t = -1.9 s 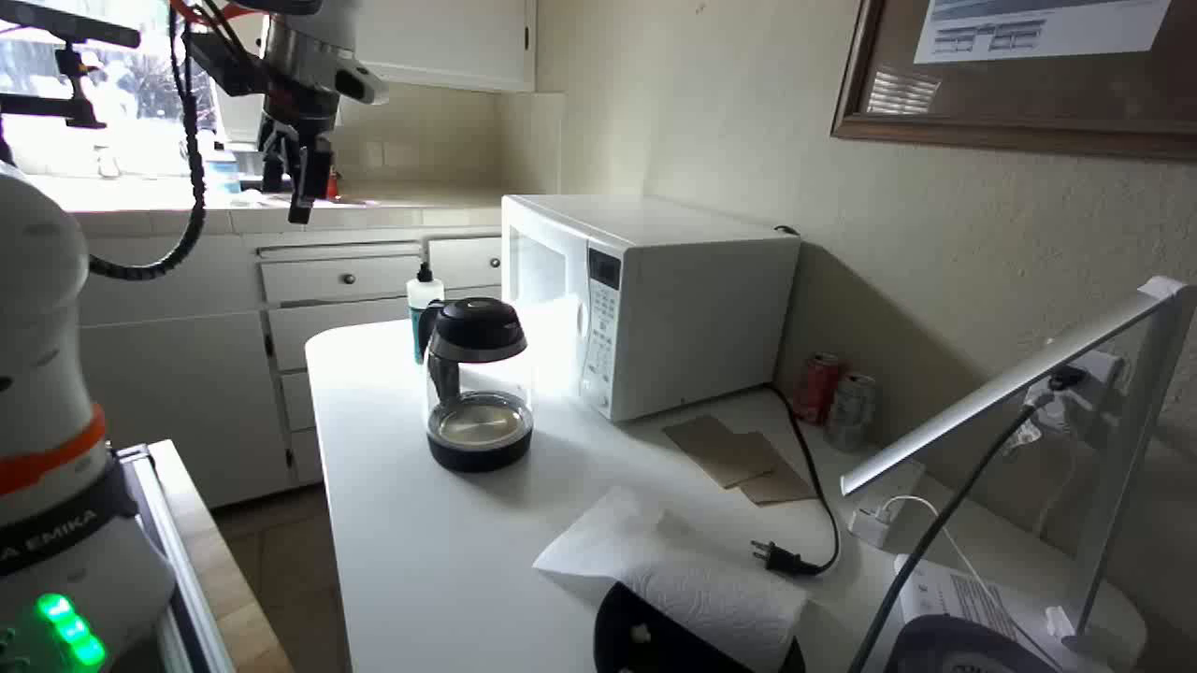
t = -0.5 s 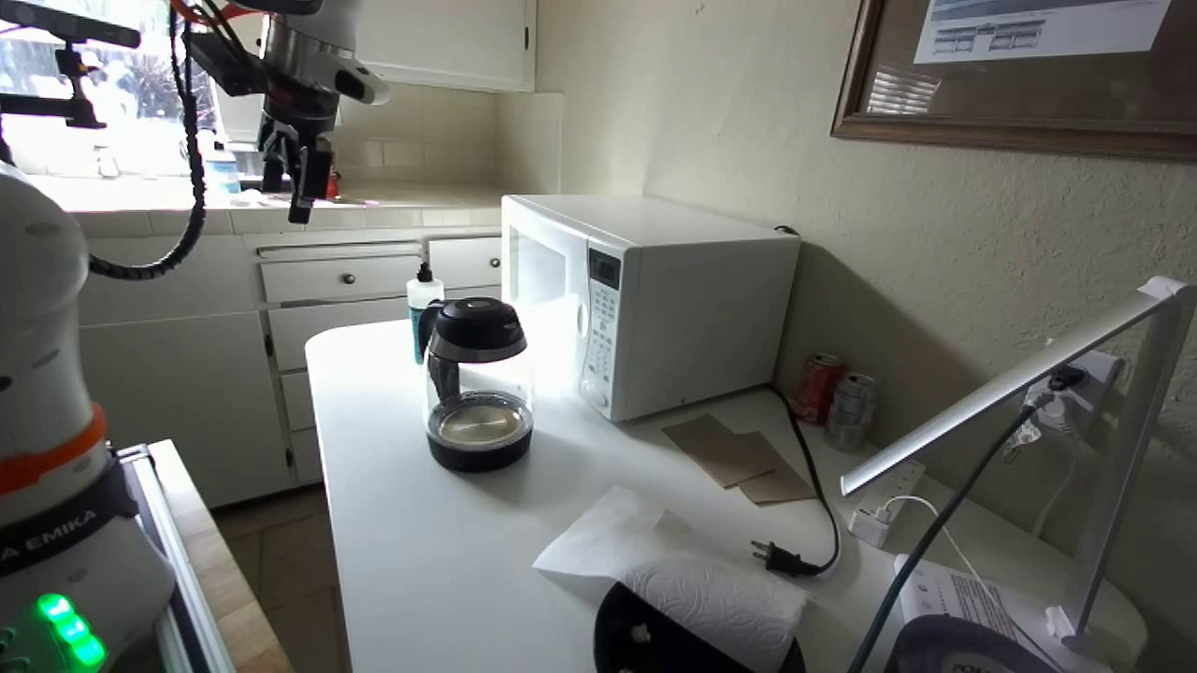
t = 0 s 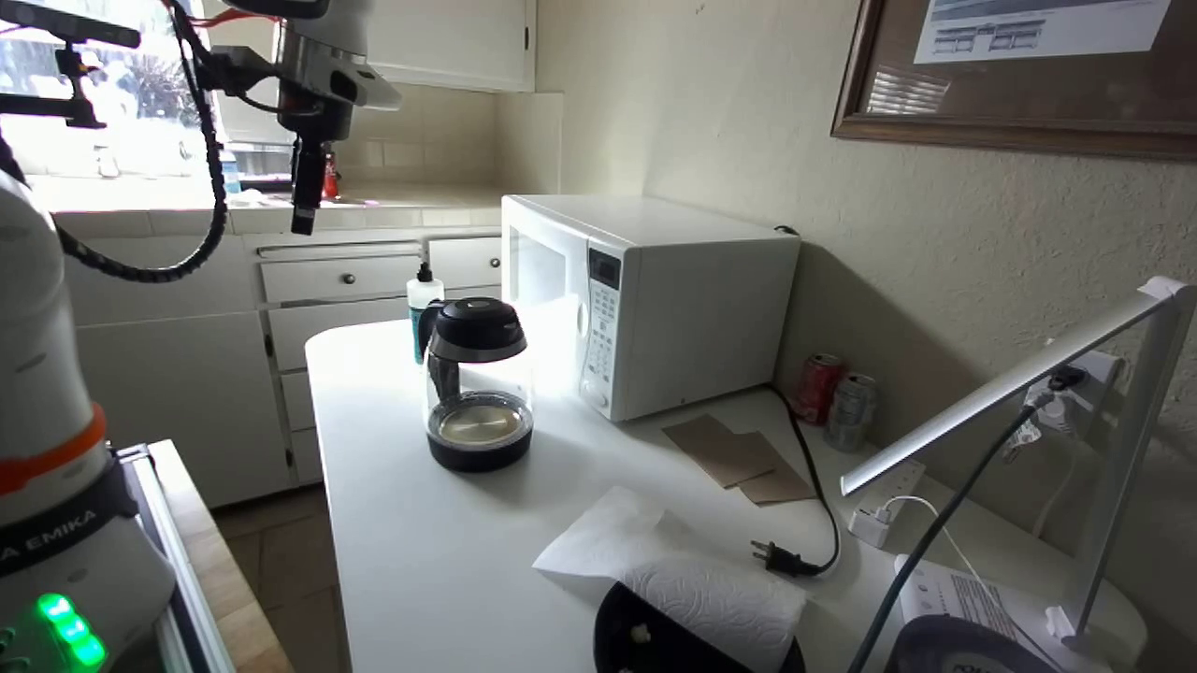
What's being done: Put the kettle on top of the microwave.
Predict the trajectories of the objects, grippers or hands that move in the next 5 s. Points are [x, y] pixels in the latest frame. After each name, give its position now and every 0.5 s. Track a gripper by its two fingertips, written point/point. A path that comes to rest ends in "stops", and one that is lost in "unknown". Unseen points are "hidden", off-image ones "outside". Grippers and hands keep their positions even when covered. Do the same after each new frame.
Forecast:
gripper: [305, 235]/[303, 210] [298, 253]/[313, 230] [387, 255]/[419, 232] [450, 266]/[488, 244] [452, 270]/[491, 250] [461, 282]/[497, 267] [455, 282]/[491, 268] [455, 282]/[491, 268] [425, 279]/[465, 266] [407, 303]/[448, 287] [426, 317]/[465, 296]

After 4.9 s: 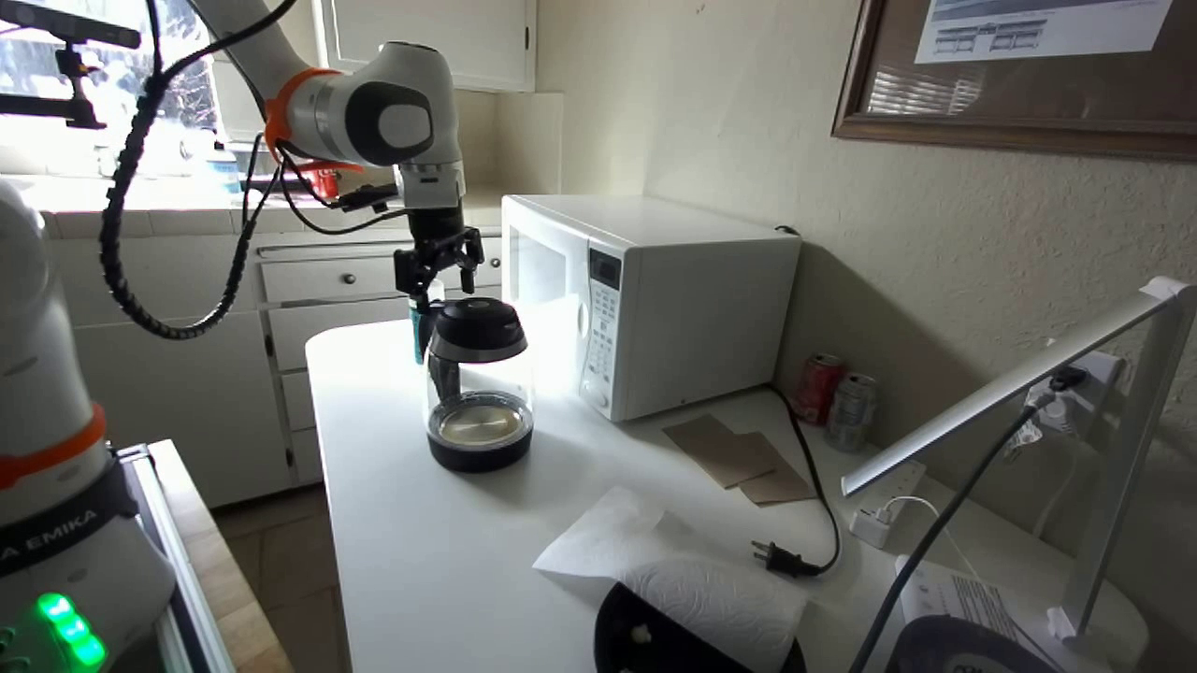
gripper: [428, 314]/[467, 293] [412, 321]/[454, 303] [410, 332]/[454, 318] [422, 337]/[450, 329] [426, 340]/[445, 334] [429, 323]/[446, 318] [429, 328]/[445, 322] [418, 337]/[445, 327] [415, 340]/[452, 326] [426, 347]/[441, 341] [431, 347]/[441, 344]

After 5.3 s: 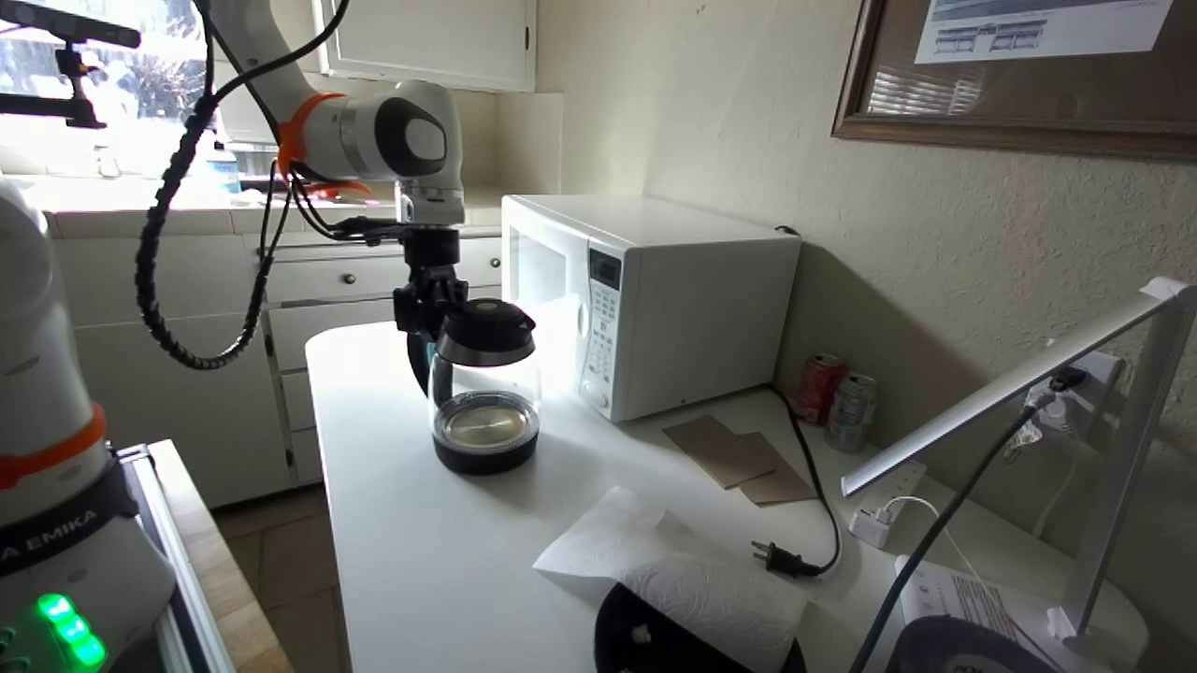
glass kettle with black lid: [481, 383] [480, 378] [479, 372] [479, 365] [479, 357] [477, 354] [486, 339] [495, 288] [505, 224] [499, 232] [520, 206]
gripper: [434, 351]/[443, 348] [440, 338]/[449, 335] [446, 324]/[454, 321] [452, 317]/[461, 315] [462, 305]/[470, 303] [461, 303]/[469, 300] [469, 295]/[477, 293] [472, 240]/[478, 238] [499, 164]/[500, 169] [499, 176]/[500, 181] [517, 149]/[517, 154]

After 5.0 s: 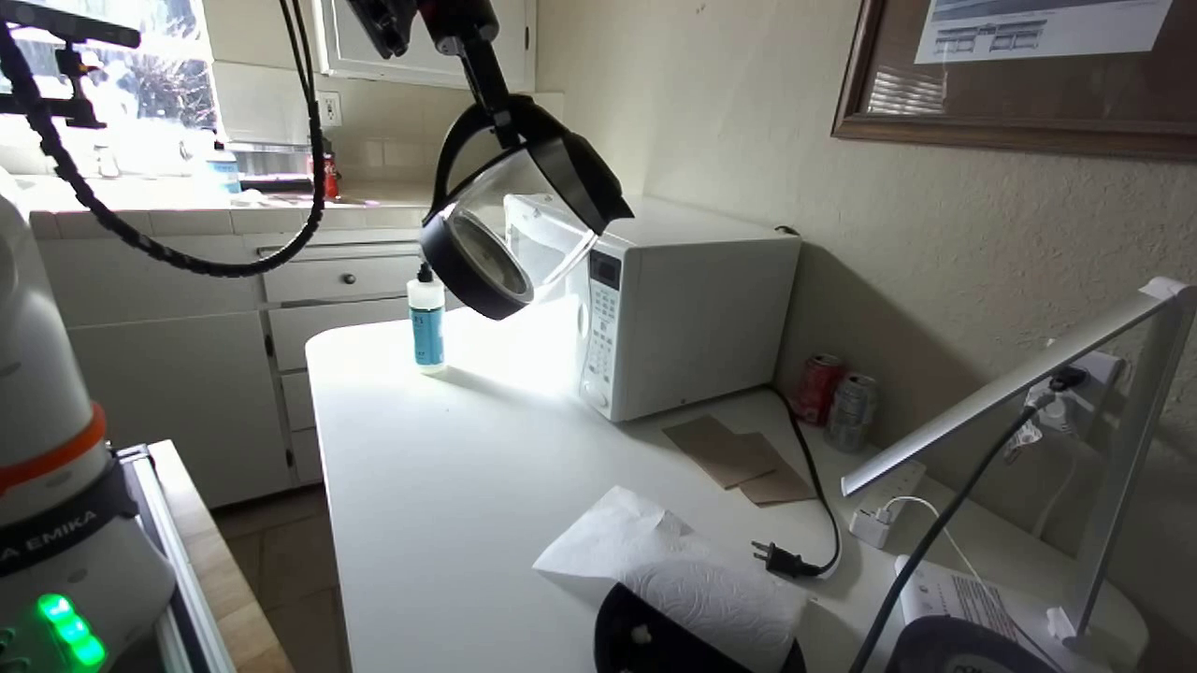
glass kettle with black lid: [520, 206] [591, 138] [657, 77] [689, 64] [690, 77] [703, 98] [725, 109] [740, 111] [731, 125] [703, 140] [679, 140]
gripper: [517, 149]/[517, 154] [571, 65]/[568, 71] outside/[655, 4] outside [699, 4]/[693, 12] [699, 57]/[694, 63] [737, 55]/[732, 61] [750, 55]/[745, 60] [737, 75]/[733, 79] [704, 91]/[700, 96] [672, 93]/[669, 98]

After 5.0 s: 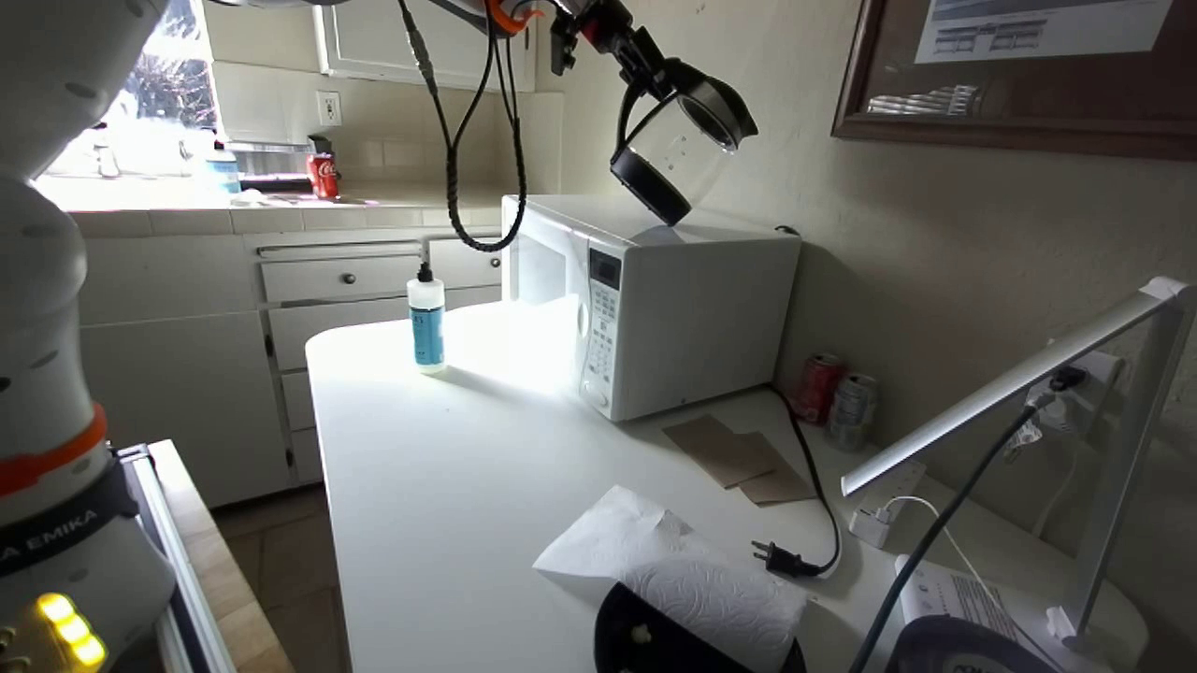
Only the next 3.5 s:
gripper: [672, 93]/[669, 98] [642, 105]/[641, 110] [634, 133]/[633, 138] [629, 137]/[628, 142] [628, 117]/[625, 131] [621, 88]/[613, 105] [606, 12]/[585, 29] outside

